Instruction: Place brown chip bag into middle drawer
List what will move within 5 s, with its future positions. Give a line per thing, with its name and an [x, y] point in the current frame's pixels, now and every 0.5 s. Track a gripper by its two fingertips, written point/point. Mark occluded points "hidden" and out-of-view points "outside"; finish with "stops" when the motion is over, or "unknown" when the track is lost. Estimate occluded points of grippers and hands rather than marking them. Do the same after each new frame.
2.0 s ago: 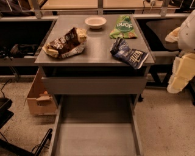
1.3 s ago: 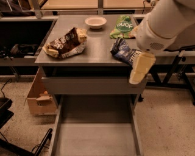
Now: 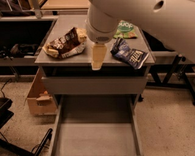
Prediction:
brown chip bag: [66, 44] [66, 44] [66, 44] [66, 44] [66, 45] [63, 43] [63, 42] [66, 40] [73, 39] [79, 43] [85, 58]
robot gripper: [96, 69]/[96, 30] [91, 62]/[90, 28] [84, 54]/[83, 26] [78, 51]/[78, 27] [75, 53]/[74, 34] [74, 49]/[74, 40] [74, 45]/[74, 41] [76, 42]/[76, 39] [83, 40]/[83, 37] [89, 46]/[89, 43] [96, 61]/[96, 57]

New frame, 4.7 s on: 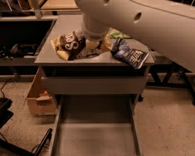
brown chip bag: [81, 45] [85, 66] [87, 91] [82, 112] [83, 126] [89, 125] [94, 123] [96, 129] [97, 134] stops
robot gripper: [91, 48]/[91, 44] [96, 70]/[96, 66] [96, 96]/[97, 92] [89, 119]/[90, 115] [88, 131]/[89, 128] [92, 129]/[93, 126] [97, 127]/[97, 125] [96, 129]/[95, 122] [95, 131]/[94, 120] [92, 135]/[94, 116] [91, 136]/[94, 116]

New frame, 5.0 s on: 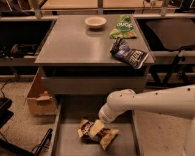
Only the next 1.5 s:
robot gripper: [91, 136]/[94, 116] [92, 141]/[95, 116] [96, 136]/[99, 108] [100, 131]/[103, 100]

